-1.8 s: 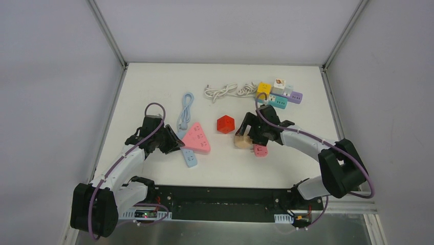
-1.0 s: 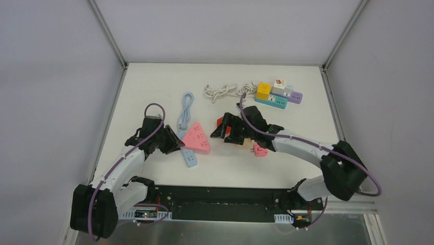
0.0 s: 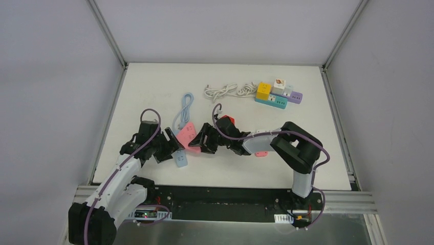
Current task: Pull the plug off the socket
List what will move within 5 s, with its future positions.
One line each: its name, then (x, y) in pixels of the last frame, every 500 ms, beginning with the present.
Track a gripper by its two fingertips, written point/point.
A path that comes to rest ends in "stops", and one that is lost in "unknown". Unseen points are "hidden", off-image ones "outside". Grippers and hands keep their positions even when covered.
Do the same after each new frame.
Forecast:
robot's left gripper: (173, 155)/(184, 147) (170, 161)/(180, 154) (172, 162)/(178, 157) (163, 165)/(176, 156) (172, 161)/(177, 158) stops
robot's right gripper: (189, 145)/(196, 150) (186, 150)/(192, 154) (185, 149)/(187, 151) (183, 148)/(186, 151) (184, 148)/(187, 151) (184, 148)/(187, 150) (184, 148)/(186, 151) (184, 147)/(187, 150) stops

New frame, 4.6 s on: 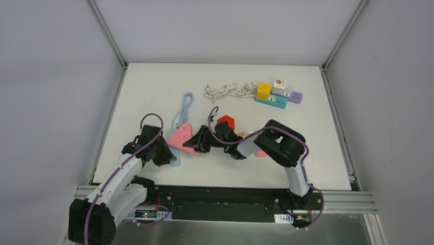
pink triangular socket adapter: (182, 138) (182, 138) (182, 137) (183, 137) (184, 137) (184, 136) (186, 135) stops
light blue power strip: (174, 148) (174, 148) (175, 148) (175, 147) (176, 146) (177, 146) (178, 145) stops
red cube adapter: (226, 124) (226, 124) (226, 124) (227, 124) (227, 124) (227, 124) (227, 124) (230, 124) (233, 124) stops
robot's left gripper: (172, 160)/(175, 158) (172, 160)/(175, 158) (173, 160)/(176, 158) (173, 160)/(176, 158) (173, 159)/(177, 157) (174, 159)/(177, 157) (174, 158)/(177, 156) (174, 158)/(177, 156) (174, 158)/(177, 156) (174, 154)/(180, 150) (176, 158)/(179, 156)
robot's right gripper: (184, 145)/(186, 148) (185, 143)/(187, 146) (185, 143)/(187, 146) (186, 143)/(188, 146) (185, 141)/(188, 145) (187, 142)/(190, 145) (187, 140)/(190, 143) (189, 139)/(191, 142) (190, 137)/(193, 140) (189, 136)/(192, 139) (187, 137)/(189, 141)

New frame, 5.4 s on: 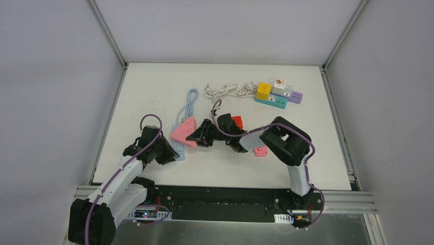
pink triangular socket adapter: (184, 133) (185, 133) (186, 132) (186, 132) (188, 129) (190, 126) (194, 132) (204, 140) (214, 149) (220, 153) (220, 153)
light blue power strip: (178, 143) (178, 143) (178, 142) (178, 142) (182, 140) (185, 137) stops
robot's left gripper: (175, 158)/(178, 156) (175, 158)/(178, 156) (175, 158)/(178, 156) (175, 158)/(178, 156) (177, 156)/(179, 155) (175, 160)/(177, 158) (167, 151)/(172, 148) (152, 148)/(166, 140) (146, 149)/(164, 141) (156, 143)/(172, 137) (162, 124)/(178, 119)
robot's right gripper: (186, 139)/(189, 142) (187, 137)/(189, 140) (187, 138)/(189, 141) (188, 137)/(190, 140) (191, 135)/(193, 137) (191, 131)/(194, 134) (191, 135)/(194, 138) (210, 141)/(214, 143) (216, 158)/(220, 159) (222, 151)/(236, 157) (258, 96)/(275, 105)

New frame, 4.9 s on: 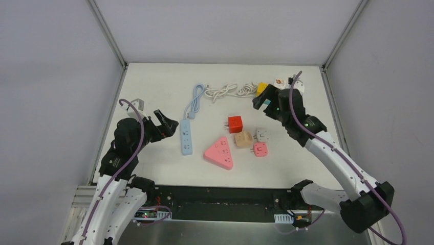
yellow cube adapter: (264, 91) (264, 91) (264, 91) (261, 99) (255, 113) (256, 111) (256, 110) (256, 110) (255, 110) (253, 110) (252, 109)
teal power strip: (271, 100) (271, 100) (271, 100) (268, 107) (263, 119) (264, 117) (264, 117) (264, 117) (264, 117) (262, 117) (260, 116)
robot's left gripper: (161, 126)/(177, 121) (164, 120)/(180, 115) (166, 121)/(182, 116) (180, 123)/(193, 116) (208, 111)/(220, 105) (230, 102)/(239, 97) (235, 108)/(248, 104) (246, 103)/(264, 104) (247, 108)/(264, 110) (248, 111)/(260, 111) (248, 111)/(259, 112)
robot's right gripper: (254, 101)/(271, 109) (255, 90)/(272, 97) (258, 87)/(271, 91) (254, 98)/(265, 100) (248, 111)/(262, 112) (250, 108)/(262, 109) (261, 94)/(276, 100) (274, 115)/(288, 125) (268, 116)/(279, 124) (268, 115)/(277, 122) (266, 115)/(276, 121)

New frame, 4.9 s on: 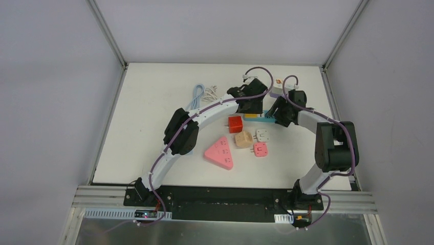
yellow cube adapter: (252, 110) (252, 109) (252, 109) (244, 110) (213, 120) (205, 132) (206, 132) (208, 129) stops
robot's left gripper: (247, 111)/(259, 111) (249, 111)/(260, 112) (252, 109)/(264, 109) (243, 106)/(254, 106) (207, 112)/(219, 111) (202, 135)/(213, 134) (199, 133)/(214, 132) (190, 120)/(208, 118) (183, 120)/(200, 119) stops
robot's right gripper: (266, 115)/(276, 121) (267, 115)/(276, 121) (266, 114)/(275, 121) (266, 114)/(275, 121) (269, 108)/(282, 118) (271, 95)/(284, 106) (280, 95)/(294, 106) (285, 80)/(298, 89) (285, 80)/(297, 88) (276, 80)/(289, 88) (274, 85)/(284, 90)

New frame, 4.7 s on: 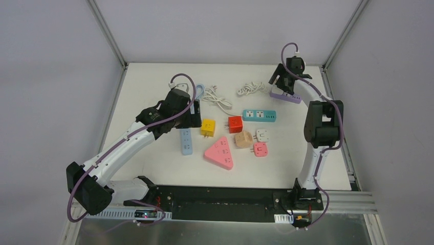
purple power strip: (285, 95) (283, 95) (262, 104) (258, 106) (258, 106) (258, 106) stops
white cube adapter with picture: (279, 86) hidden (249, 100) (249, 100) (249, 100) (249, 100) (248, 99) stops
robot's left gripper: (183, 122)/(201, 121) (182, 124)/(200, 123) (190, 119)/(206, 118) (212, 106)/(227, 105) (237, 97)/(248, 93) (241, 102)/(252, 98) (244, 105)/(250, 102) (240, 106)/(251, 101) (243, 95)/(249, 92) (242, 98)/(246, 96) (241, 98)/(245, 96)
robot's right gripper: (272, 83)/(285, 90) (270, 86)/(281, 90) (242, 102)/(255, 104) (250, 87)/(264, 92) (268, 90)/(277, 93) (255, 101)/(261, 98) (256, 102)/(260, 99) (257, 102)/(260, 99) (257, 103)/(260, 99) (256, 103)/(260, 100) (256, 98)/(260, 96)

